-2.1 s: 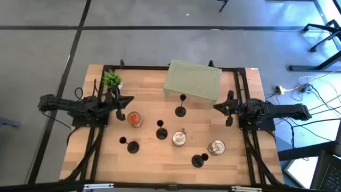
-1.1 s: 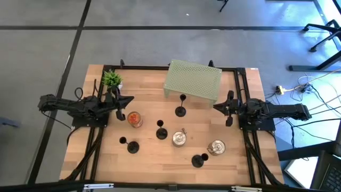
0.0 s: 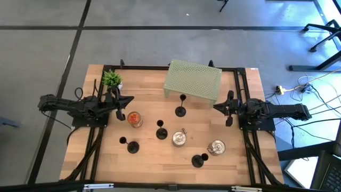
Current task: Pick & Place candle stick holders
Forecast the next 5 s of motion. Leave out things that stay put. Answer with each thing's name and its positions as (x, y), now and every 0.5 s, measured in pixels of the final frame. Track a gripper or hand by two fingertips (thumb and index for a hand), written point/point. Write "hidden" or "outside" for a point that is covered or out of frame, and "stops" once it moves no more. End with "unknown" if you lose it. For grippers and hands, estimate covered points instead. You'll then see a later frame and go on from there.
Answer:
person's hand: outside outside outside outside outside (49, 100)/(50, 106) (77, 62)/(75, 68) (88, 48)/(86, 54) outside outside outside

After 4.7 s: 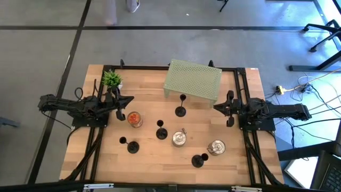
black candlestick holder: (181, 107) (181, 107) (181, 107) (181, 107) (181, 107) (181, 107) (181, 107) (181, 106) (179, 106) (185, 99) (197, 87)
robot's left gripper: (134, 97)/(134, 97) (134, 98)/(134, 98) (133, 98)/(134, 100) (131, 97)/(130, 103) (140, 98)/(140, 103) (143, 96)/(144, 101) stops
robot's right gripper: (213, 107)/(213, 106) (216, 99)/(217, 98) (213, 103)/(213, 100) (201, 104)/(202, 98) (193, 104)/(194, 98) (185, 103)/(186, 97) (180, 104)/(182, 98) (181, 101)/(181, 100) (179, 102)/(179, 101) (181, 101)/(181, 100) (195, 89)/(195, 88)

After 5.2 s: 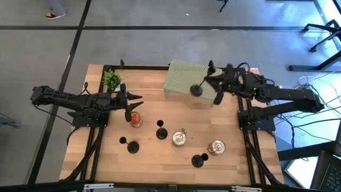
black candlestick holder: (202, 83) (213, 68) (215, 64) stops
robot's left gripper: (143, 97)/(144, 102) (143, 97)/(144, 101) (143, 97)/(144, 101) (143, 97)/(144, 101) (143, 97)/(144, 101) (143, 97)/(144, 101) (143, 97)/(144, 101) (146, 111)/(145, 116) (155, 115)/(154, 121) (162, 119)/(159, 126) (165, 125)/(161, 131)
robot's right gripper: (204, 78)/(205, 76) (216, 60)/(217, 60) (218, 56)/(219, 55) (216, 56)/(217, 56) (216, 56)/(217, 56) (216, 57)/(218, 56) (216, 61)/(220, 59) (214, 87)/(216, 82) (212, 108)/(211, 102) (207, 104)/(207, 98) (203, 106)/(203, 101)

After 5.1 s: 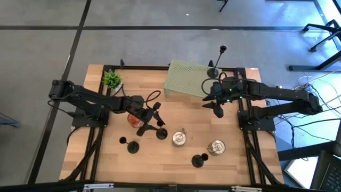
black candlestick holder: (161, 130) (163, 129) (171, 116) (182, 91) (191, 74) (199, 61) (199, 61) stops
robot's left gripper: (165, 125)/(162, 131) (165, 126)/(165, 127) (174, 114)/(174, 115) (185, 79)/(185, 81) (201, 56)/(201, 57) (202, 51)/(202, 52) (202, 51)/(202, 53) (202, 49)/(202, 53) (194, 53)/(194, 57) (173, 67)/(171, 71) (164, 88)/(162, 93)
robot's right gripper: (202, 106)/(202, 101) (202, 107)/(202, 101) (201, 106)/(201, 101) (207, 114)/(207, 109) (208, 118)/(209, 112) (208, 119)/(209, 113) (208, 119)/(209, 113) (208, 118)/(209, 113) (209, 122)/(209, 115) (211, 132)/(209, 126) (211, 148)/(207, 142)

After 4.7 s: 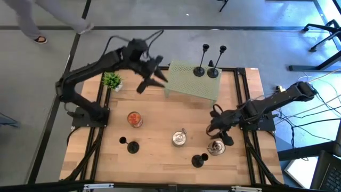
black candlestick holder: (200, 160) (200, 160) (200, 160) (200, 160) (200, 160) (200, 160) (199, 160) (195, 154) (190, 139) (177, 113) (179, 89)
person's hand: outside (67, 11)/(65, 15) (148, 12)/(145, 17) (182, 28)/(178, 32) (224, 45)/(218, 48) (268, 53)/(263, 57) (264, 52)/(258, 57) (279, 38)/(272, 41) (304, 36)/(298, 38) (297, 31)/(292, 33) (261, 35)/(256, 37)
robot's left gripper: (167, 83)/(165, 87) (162, 90)/(160, 95) stops
robot's right gripper: (210, 140)/(208, 134) (210, 151)/(205, 145) (205, 156)/(200, 150) (204, 161)/(199, 155) (199, 164)/(195, 159) (198, 164)/(196, 162) (199, 163)/(197, 161) (193, 155)/(192, 154) (185, 137)/(185, 135) (172, 110)/(172, 109) (175, 71)/(176, 70)

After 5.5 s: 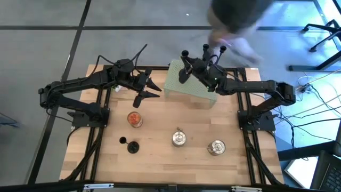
person's hand: (220, 42)/(214, 45) (151, 30)/(146, 33) (83, 18)/(79, 22) (29, 9)/(25, 13) outside outside outside outside outside outside outside
robot's right gripper: (181, 56)/(182, 55) (183, 54)/(185, 53) (183, 53)/(184, 52) (182, 56)/(183, 55) (180, 59)/(181, 58) (182, 60)/(183, 59) (182, 60)/(183, 59) (183, 61)/(184, 60) (182, 61)/(184, 59) (181, 64)/(183, 61) (183, 64)/(186, 61)

